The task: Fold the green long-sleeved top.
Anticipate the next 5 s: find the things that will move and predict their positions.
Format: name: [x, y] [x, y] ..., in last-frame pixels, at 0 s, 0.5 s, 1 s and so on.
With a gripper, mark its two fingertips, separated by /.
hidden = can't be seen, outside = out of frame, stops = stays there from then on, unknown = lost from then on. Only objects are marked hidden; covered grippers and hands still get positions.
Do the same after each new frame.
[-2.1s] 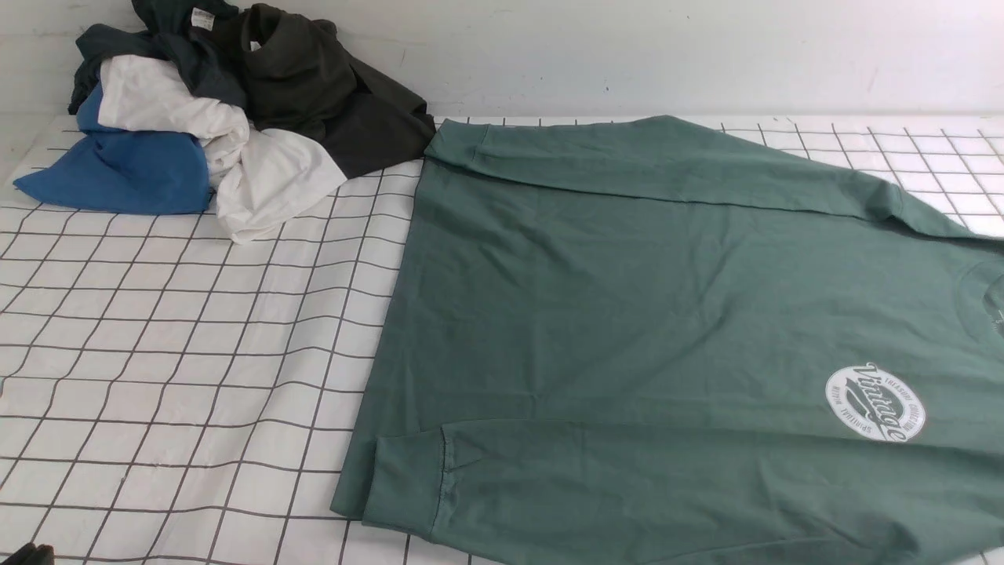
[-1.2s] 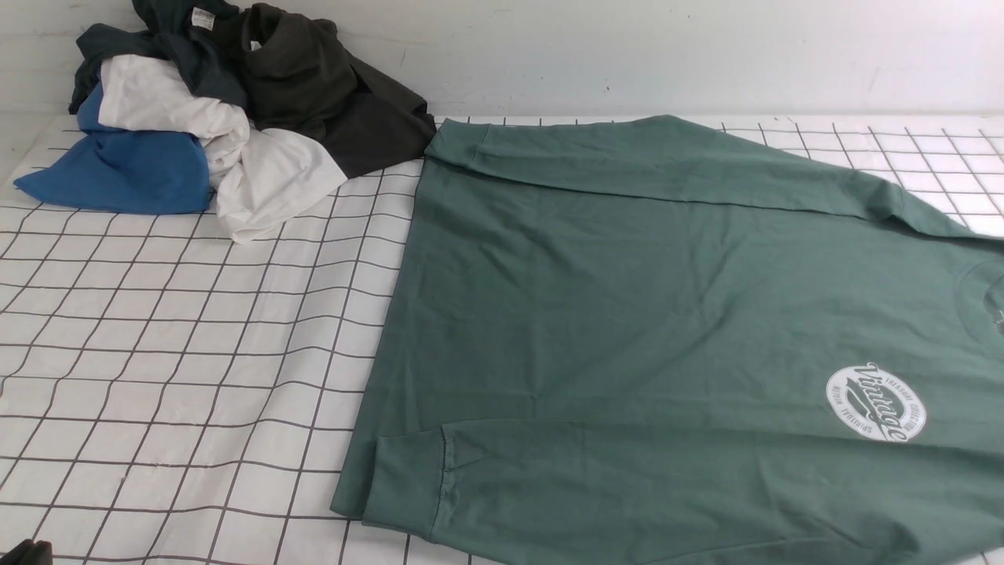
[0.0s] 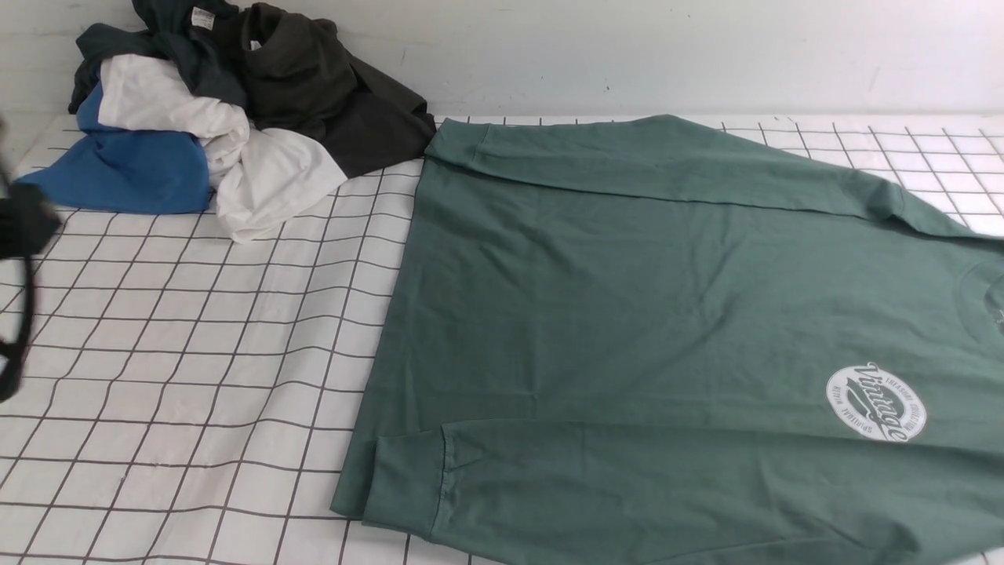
robot's left gripper: [16, 123]/[16, 123] [332, 461]/[338, 463] [386, 468]/[420, 476] [437, 307]/[437, 307] [472, 224]/[473, 224] [431, 156]/[463, 164] [446, 175]/[483, 174] [435, 194]/[466, 195] [432, 145]/[464, 145] [411, 114]/[440, 109] [433, 199]/[461, 196]
robot's right gripper: outside [921, 468]/[922, 468] [888, 438]/[889, 438] [889, 431]/[889, 431] [890, 420]/[890, 420] [773, 423]/[773, 423] [569, 364]/[570, 364] [489, 424]/[489, 423] [516, 475]/[516, 474] [512, 452]/[512, 451] [435, 481]/[435, 481]

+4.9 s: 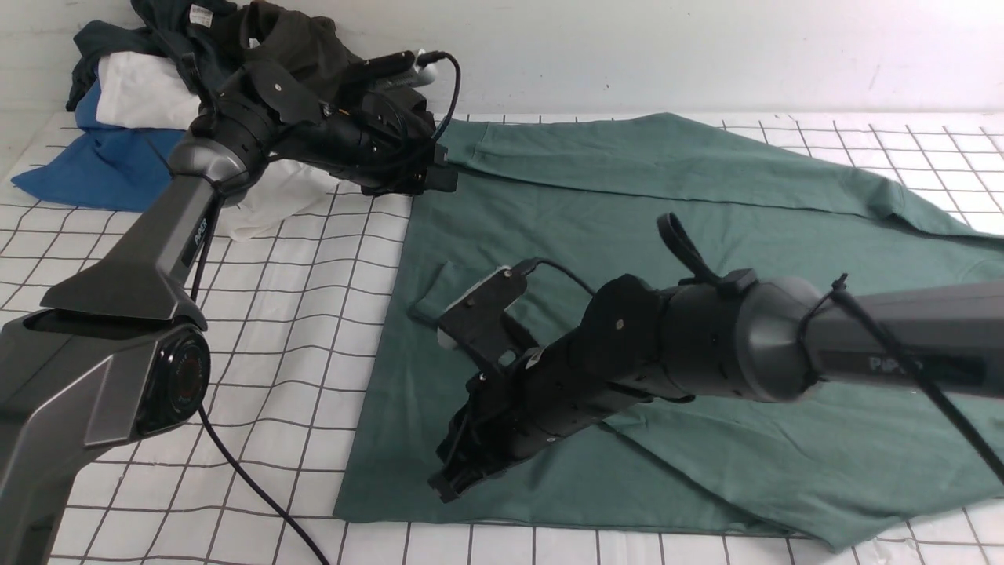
green long-sleeved top: [687, 339] [684, 347] [678, 367] [678, 367] [678, 369] [678, 370] [678, 370] [678, 372] [678, 376] stops
robot's left gripper: [434, 186]/[461, 183] [423, 207]/[449, 202] [412, 152]/[439, 147] [415, 159]/[444, 157] [444, 134]/[444, 134] [429, 153]/[448, 153] [447, 162]/[460, 164] [467, 137]/[470, 137] [498, 139]/[501, 140] [514, 233]/[517, 234] [449, 310]/[452, 312]
robot's right gripper: [440, 453]/[440, 453] [421, 557]/[422, 556] [415, 535]/[415, 534] [432, 563]/[433, 562] [463, 543]/[464, 542] [616, 493]/[617, 492] [594, 525]/[594, 524] [636, 530]/[636, 529] [904, 355]/[905, 354] outside [981, 376]/[982, 376]

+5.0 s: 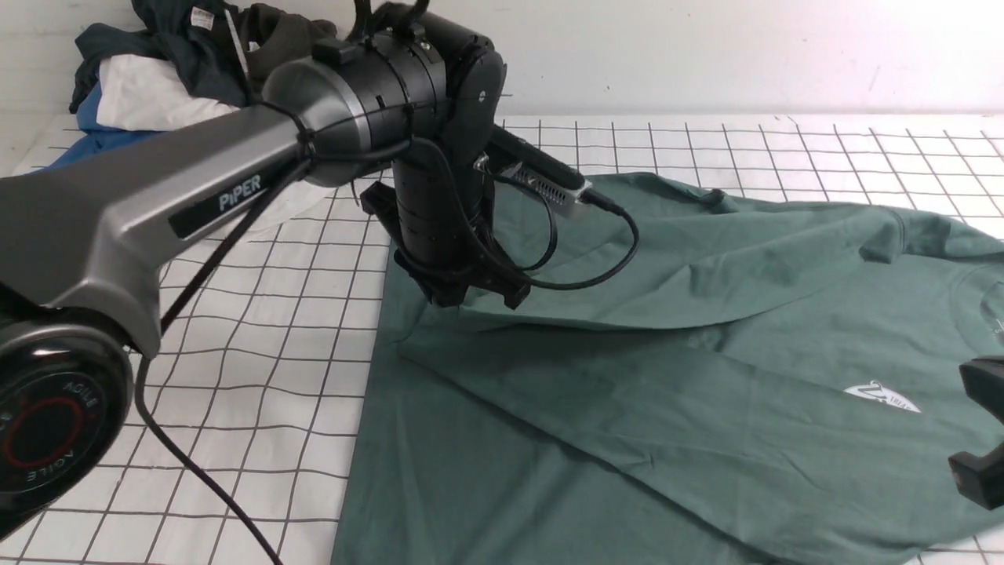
green long-sleeved top: [678, 383] [678, 383] [678, 383] [683, 377] [692, 363] [697, 354] [702, 336] [701, 307] [694, 291] stops
robot's left gripper: [449, 310]/[452, 312] [406, 325]/[439, 351] [344, 532]/outside outside [341, 433]/[341, 434] [327, 392]/[327, 392] [335, 407]/[335, 407] [350, 241]/[350, 241] [402, 161]/[403, 162] [381, 139]/[418, 146] [495, 260]/[498, 261]
robot's right gripper: [981, 376]/[982, 376] [970, 377]/[971, 376] [932, 414]/[933, 413] [921, 417]/[921, 417] outside [956, 547]/[975, 509] [995, 464]/[996, 462] outside [910, 207]/[911, 206] [919, 203]/[941, 195] [742, 251]/[742, 251]

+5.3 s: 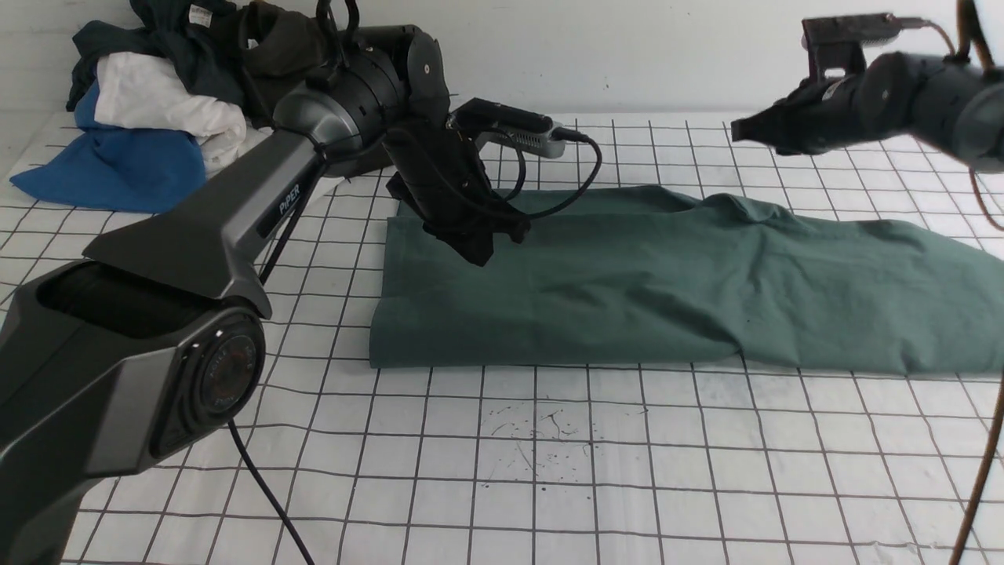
green long-sleeved top: [696, 286] [696, 286] [696, 286] [696, 286] [696, 286] [696, 286] [721, 291] [707, 289] [670, 287] [642, 289] [614, 291]
robot's left gripper: [490, 260]/[492, 261] [455, 284]/[457, 285] [389, 318]/[391, 318] [336, 150]/[338, 150] [175, 119]/[178, 121] [116, 397]/[119, 399] [137, 379]/[140, 381] [151, 367]/[155, 369] [171, 364]/[174, 365] [171, 366]/[174, 368] [187, 367]/[190, 369]
robot's right gripper: [760, 139]/[760, 139] [949, 267]/[949, 267] outside outside outside outside outside outside [519, 196]/[522, 195] [421, 234]/[444, 221] [435, 290]/[447, 283]

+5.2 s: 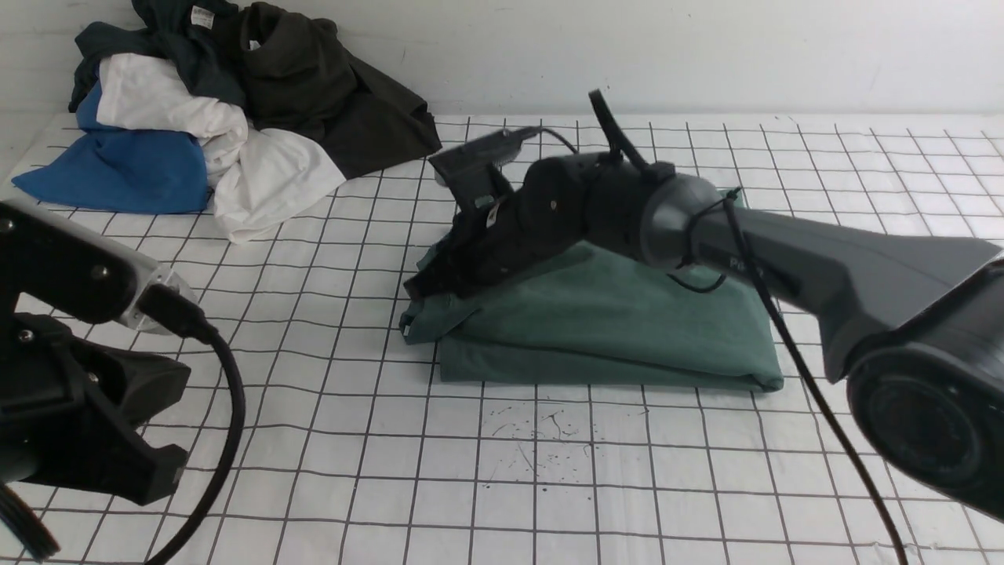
robot's left gripper: [182, 382]/[185, 383] [131, 366]/[135, 368] [131, 363]/[134, 365] [7, 366]/[12, 369] outside stops
robot's right gripper: [430, 278]/[436, 275] [498, 216]/[502, 214] [480, 188]/[482, 187] [506, 315]/[507, 314] [660, 41]/[663, 39] [855, 363]/[857, 361] [764, 482]/[766, 480] [840, 506]/[841, 504] outside outside outside

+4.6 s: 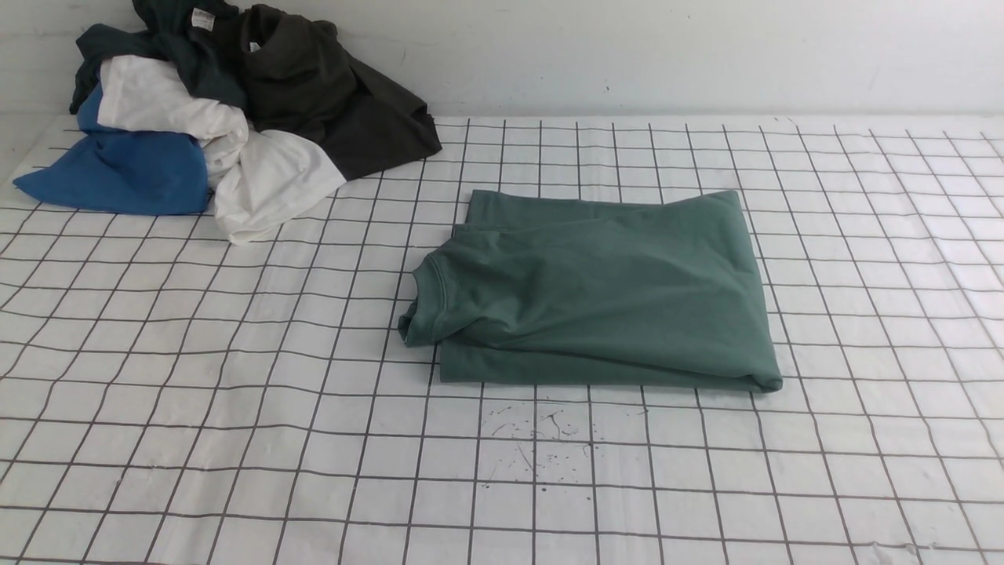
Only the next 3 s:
robot's left gripper: outside outside outside [21, 466]/[26, 468] outside stops

